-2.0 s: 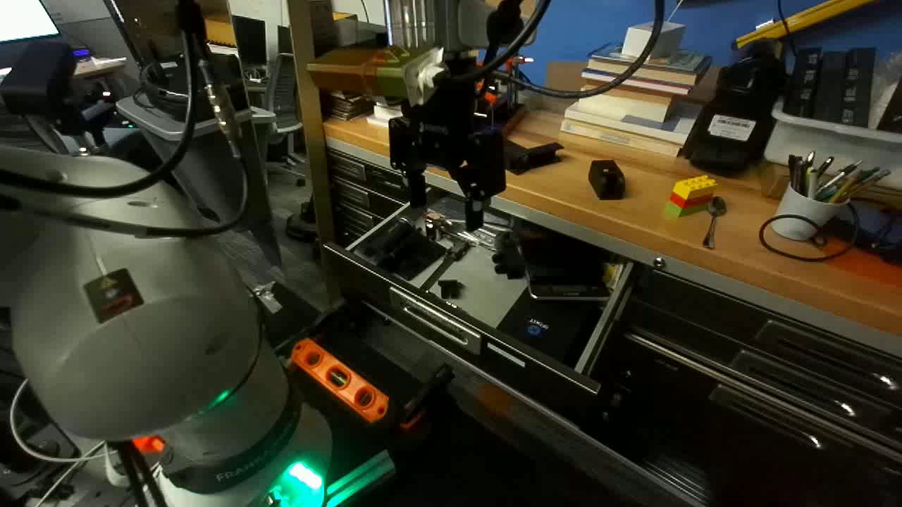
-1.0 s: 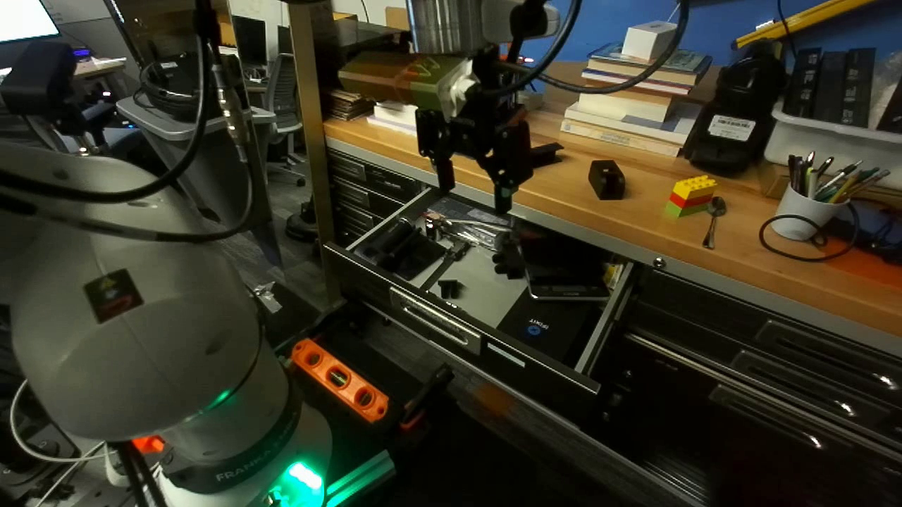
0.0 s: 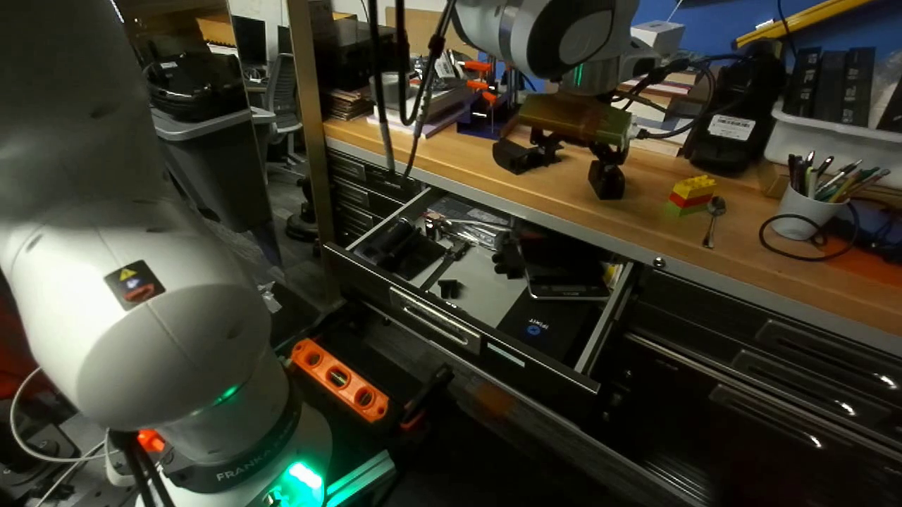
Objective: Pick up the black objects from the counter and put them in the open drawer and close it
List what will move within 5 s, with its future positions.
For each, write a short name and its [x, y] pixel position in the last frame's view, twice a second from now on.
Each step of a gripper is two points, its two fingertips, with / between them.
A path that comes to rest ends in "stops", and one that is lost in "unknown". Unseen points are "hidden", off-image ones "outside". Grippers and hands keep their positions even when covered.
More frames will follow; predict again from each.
small black block: [607, 179] [607, 179] [607, 178] [605, 176] [605, 176] [605, 176] [609, 178] [612, 191] [584, 213] [553, 239] [522, 265]
gripper: [599, 177]/[550, 166] [636, 172]/[587, 166] [651, 178]/[605, 175] [647, 171]/[603, 166] [638, 178]/[595, 171] [627, 182]/[587, 175] [618, 189]/[596, 185] [624, 202]/[601, 195] [597, 223]/[573, 212] [553, 271]/[531, 258] [526, 298]/[506, 284]

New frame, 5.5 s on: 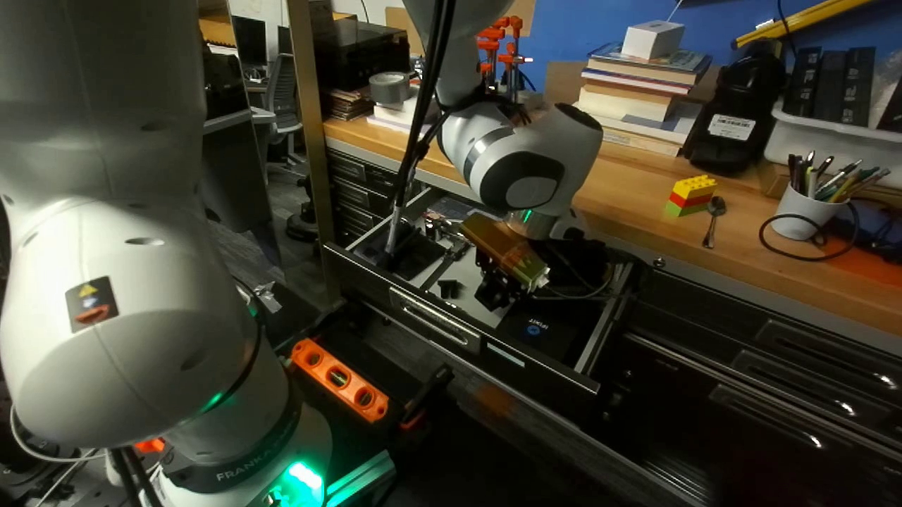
gripper: [503, 305]/[485, 289] [494, 313]/[475, 296] [510, 309]/[478, 279] [542, 239]/[506, 212] [527, 182]/[489, 158] [506, 164]/[470, 137] [505, 163]/[474, 133] [522, 165]/[493, 137] [533, 169]/[507, 140] [535, 166]/[511, 137] [527, 168]/[504, 138]

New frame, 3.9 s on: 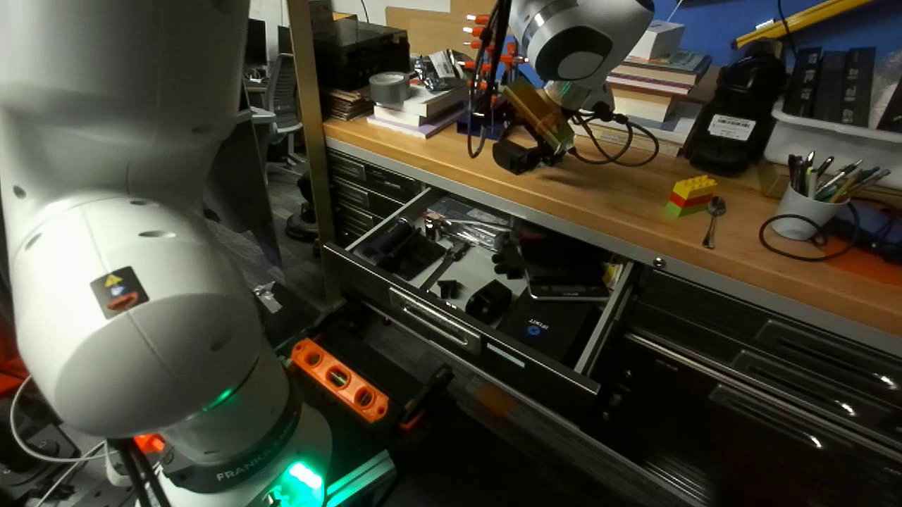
black rectangular block: [512, 156] [512, 156] [512, 156] [511, 156] [508, 154] [506, 151] [510, 157] [510, 196] [485, 261] [443, 280] [431, 269]
gripper: [532, 169]/[505, 140] [535, 166]/[511, 137] [528, 168]/[505, 138] [520, 167]/[498, 136] [514, 167]/[492, 136] [503, 161]/[492, 145] [500, 150]/[495, 142] [522, 185]/[518, 176] [480, 261]/[477, 253] [435, 283]/[431, 275] [428, 271]/[424, 264]

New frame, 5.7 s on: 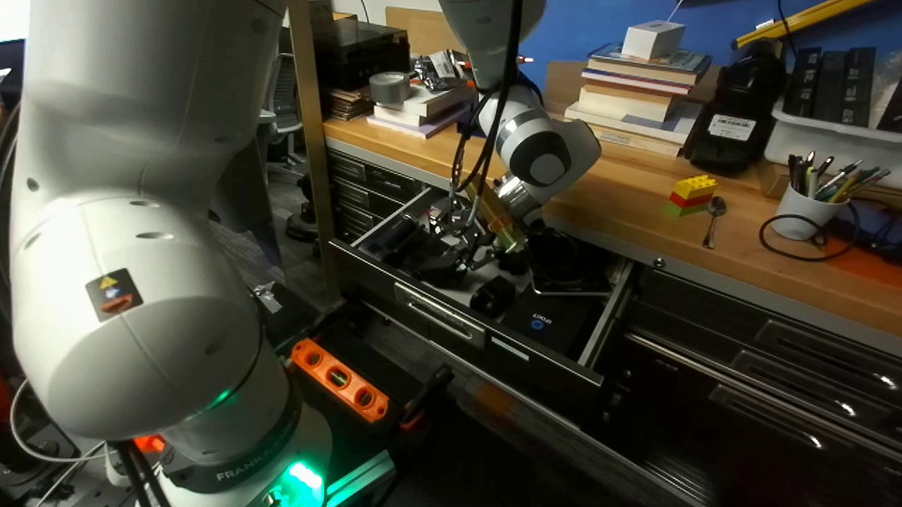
gripper: [448, 271]/[431, 246] [510, 265]/[484, 233] [574, 209]/[541, 182] [564, 171]/[531, 145] [545, 153]/[515, 132] [533, 153]/[505, 136] [536, 161]/[509, 144] [549, 162]/[523, 146] [562, 165]/[537, 149] [572, 168]/[546, 154] [571, 168]/[544, 156]

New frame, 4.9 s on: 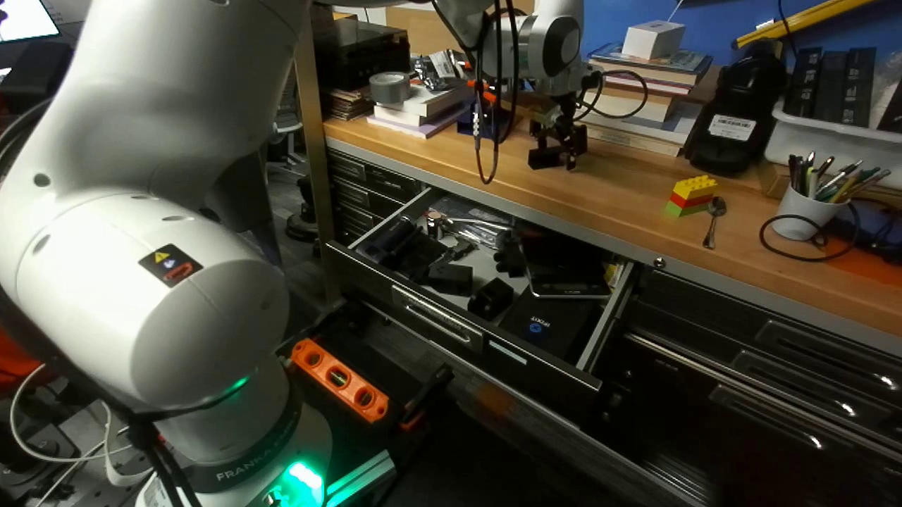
black angular bracket: [545, 156] [547, 158] [546, 162] [541, 165] [534, 170] [540, 178] [538, 186] [538, 193] [513, 204] [480, 221] [448, 237]
gripper: [571, 168]/[544, 156] [571, 170]/[544, 158] [578, 175]/[553, 163] [571, 180]/[544, 169] [562, 184]/[536, 174] [564, 194]/[545, 185] [555, 208]/[542, 198] [548, 213]/[543, 208] [530, 231]/[523, 224] [482, 267]/[473, 258] [449, 255]/[439, 247]

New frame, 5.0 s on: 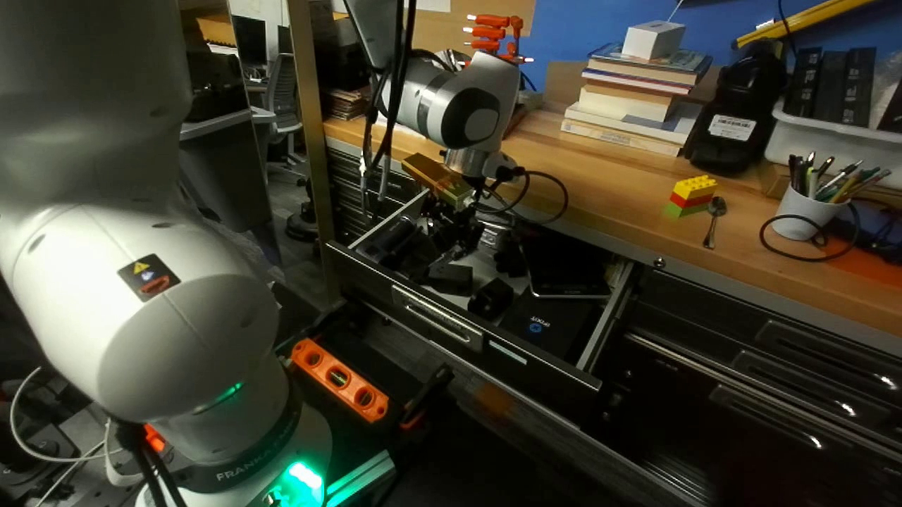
black angular bracket: [448, 237] [448, 240] [462, 250] [469, 256] [469, 256] [469, 256] [469, 256] hidden hidden hidden hidden
black metal drawer: [482, 299] [482, 299] [482, 299] [482, 299] [482, 299] [482, 299] [482, 299] [484, 296] [488, 291] [493, 287] [503, 273]
gripper: [449, 255]/[439, 247] [453, 251]/[442, 243] [463, 257]/[449, 247] [491, 259]/[464, 239] [532, 245]/[506, 226] [571, 268]/[554, 243] [557, 324]/[555, 295] [521, 360]/[530, 329] [487, 358]/[505, 327] [485, 329]/[503, 296] [488, 279]/[499, 246]

